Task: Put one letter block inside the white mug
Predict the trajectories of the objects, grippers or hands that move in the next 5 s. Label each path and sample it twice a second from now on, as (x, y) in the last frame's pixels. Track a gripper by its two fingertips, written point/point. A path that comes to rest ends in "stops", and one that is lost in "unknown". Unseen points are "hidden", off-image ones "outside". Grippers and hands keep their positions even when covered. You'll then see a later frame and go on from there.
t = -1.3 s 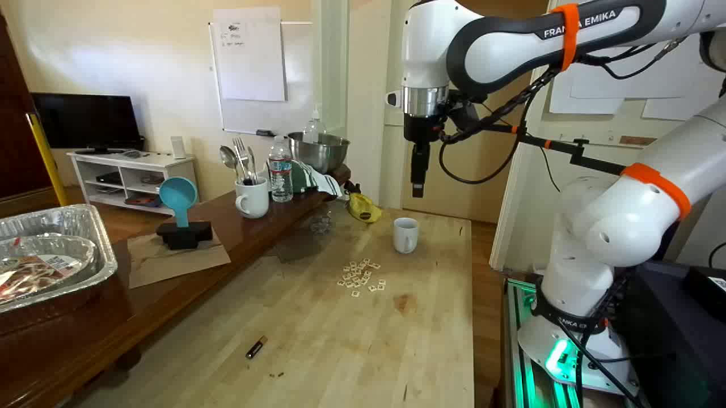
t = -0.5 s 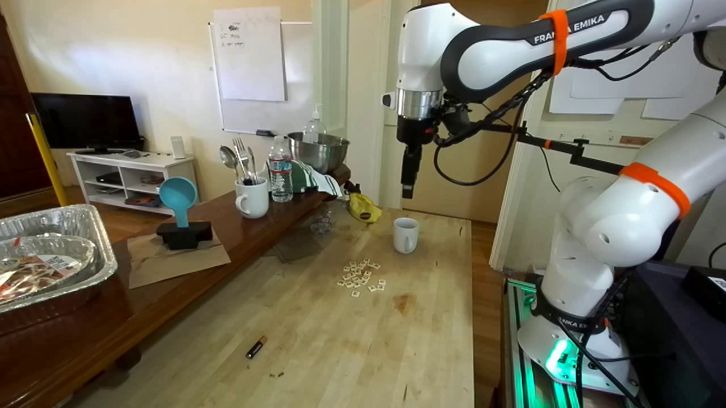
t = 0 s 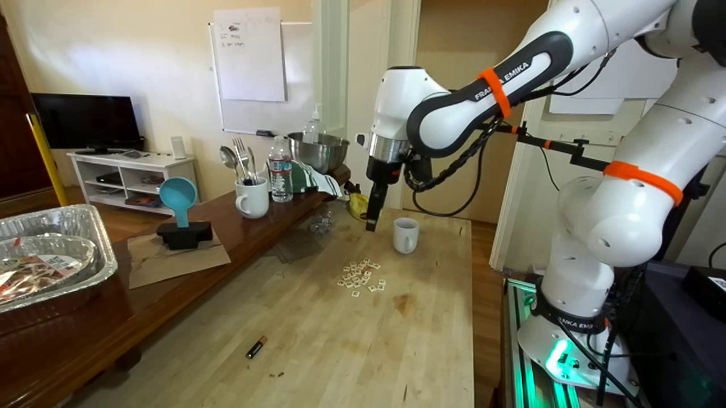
small cream letter block: (348, 284) (348, 284) (348, 284) (348, 284) (348, 284) (348, 284) (348, 284) (348, 285) (342, 290) (333, 294) (329, 296)
gripper: (376, 213)/(371, 229) (361, 252)/(360, 259) (355, 263)/(355, 263) (349, 263)/(349, 263) (349, 271)/(349, 271) (349, 278)/(349, 279) (349, 281)/(349, 281) (348, 283)/(348, 283) (343, 287)/(343, 287) (328, 293)/(328, 296) (322, 282)/(329, 298)

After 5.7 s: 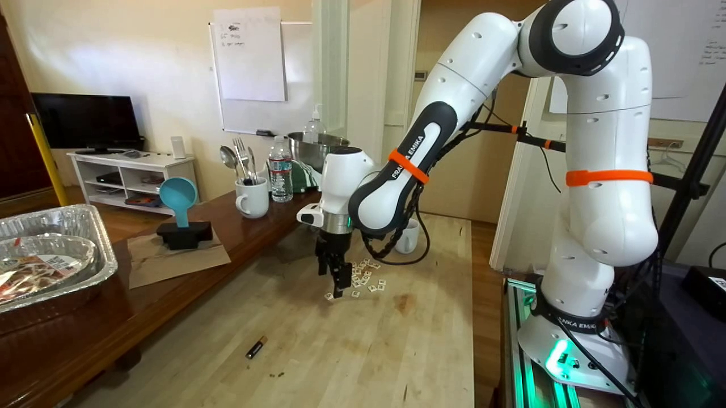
small cream letter block: (329, 296) (329, 296) (329, 296) (329, 296) (328, 296) (339, 284) (370, 243) (407, 201) (420, 196) (407, 207) (399, 223)
gripper: (323, 275)/(338, 295) (322, 279)/(339, 297) (327, 290)/(337, 300) (328, 290)/(338, 300) (326, 292)/(332, 298) (331, 291)/(335, 295) (370, 241)/(372, 245) (413, 191)/(413, 195) (423, 192)/(422, 196) (408, 202)/(407, 206) (401, 221)/(400, 225)

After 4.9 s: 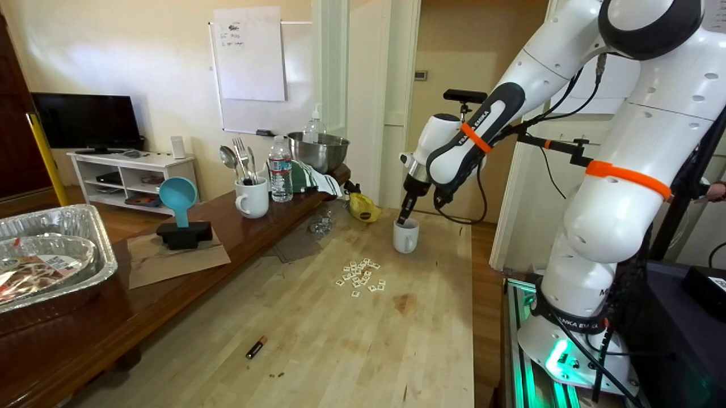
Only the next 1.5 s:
gripper: (401, 220)/(400, 223) (403, 214)/(399, 225) (406, 206)/(401, 220) (384, 202)/(383, 214)

